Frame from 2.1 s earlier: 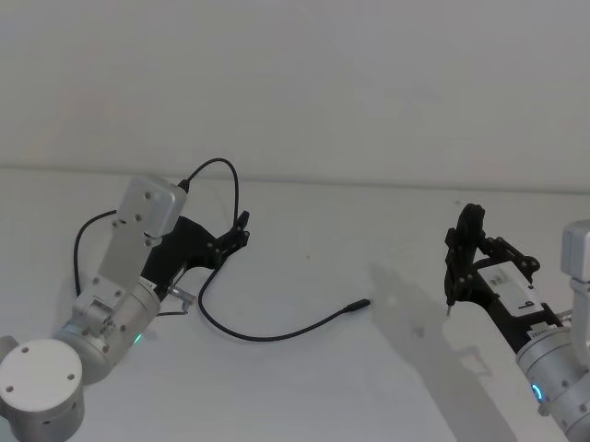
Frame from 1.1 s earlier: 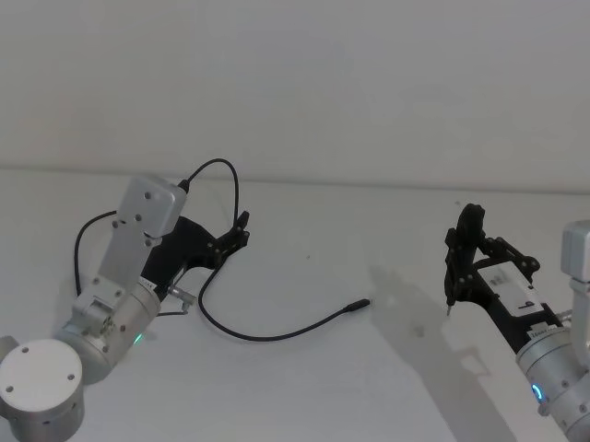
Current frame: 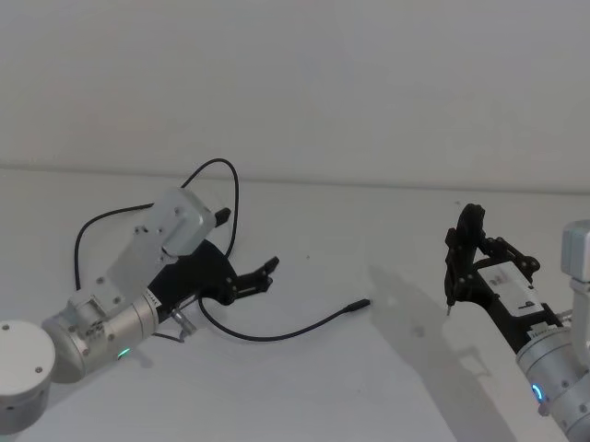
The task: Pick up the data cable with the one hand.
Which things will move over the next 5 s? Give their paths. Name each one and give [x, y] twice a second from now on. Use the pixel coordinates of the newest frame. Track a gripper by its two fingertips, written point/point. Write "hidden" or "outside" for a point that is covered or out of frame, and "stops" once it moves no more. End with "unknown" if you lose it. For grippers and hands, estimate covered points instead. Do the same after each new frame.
black data cable: [219, 259] [219, 259] [219, 259] [219, 259] [219, 259] [219, 258] [212, 256] [207, 254] [207, 252] [209, 248] [214, 247]
black test pen: [462, 256] [462, 256] [462, 256] [462, 256] [462, 256] [462, 256] [462, 256] [462, 256] [462, 239] [457, 193] [451, 165]
robot's left gripper: [229, 215]/[274, 264] [256, 242]/[290, 297] [271, 255]/[303, 308] [280, 267]/[311, 319] [287, 278]/[317, 329] [287, 283]/[315, 330] [292, 294]/[307, 319] [295, 304]/[297, 308] [297, 297]/[299, 300] [296, 270]/[298, 273] [295, 259]/[298, 263]
robot's right gripper: [453, 229]/[470, 225] [453, 229]/[470, 225] [453, 229]/[470, 225] [453, 229]/[470, 225] [453, 229]/[470, 225] [453, 229]/[470, 225] [453, 229]/[470, 225] [453, 229]/[470, 225] [453, 213]/[471, 209] [450, 161]/[469, 157] [447, 134]/[466, 131]

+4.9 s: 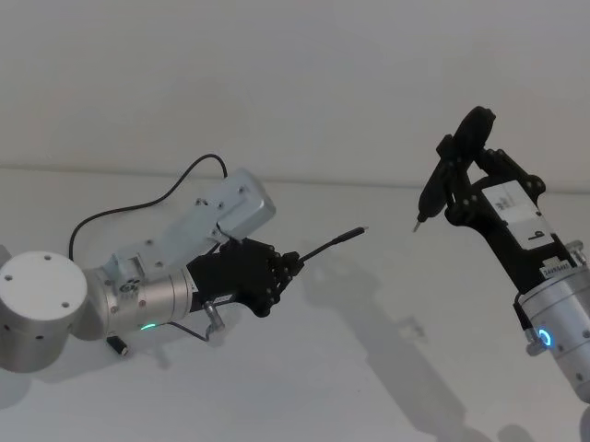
black test pen: [453, 165] [436, 162] [416, 157] [406, 156] stops
robot's right gripper: [448, 135]/[467, 131] [429, 133]/[446, 130] [411, 125]/[428, 123] [401, 124]/[418, 122] [403, 126]/[420, 123] [407, 125]/[424, 121] [400, 122]/[417, 119] [397, 126]/[413, 122] [404, 126]/[420, 122] stops

